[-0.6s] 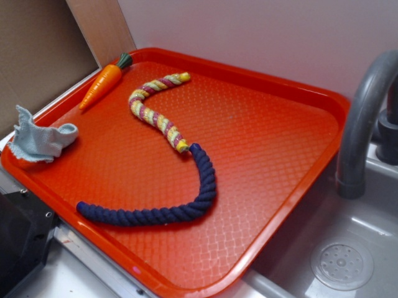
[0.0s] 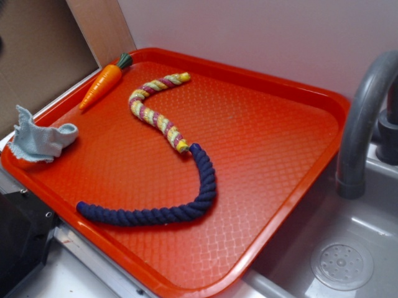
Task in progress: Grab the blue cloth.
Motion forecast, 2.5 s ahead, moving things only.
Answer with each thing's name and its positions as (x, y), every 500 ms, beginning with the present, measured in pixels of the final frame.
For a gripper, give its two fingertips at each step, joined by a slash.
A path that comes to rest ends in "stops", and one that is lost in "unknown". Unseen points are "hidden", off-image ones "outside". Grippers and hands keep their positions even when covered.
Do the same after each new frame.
light blue cloth: (41, 138) (41, 138) (41, 138) (52, 120) (64, 101) (73, 86)
black robot gripper: outside (56, 137)/(12, 101) (59, 161)/(23, 129) (68, 134)/(40, 109) (77, 107)/(56, 90) (85, 86)/(70, 74)

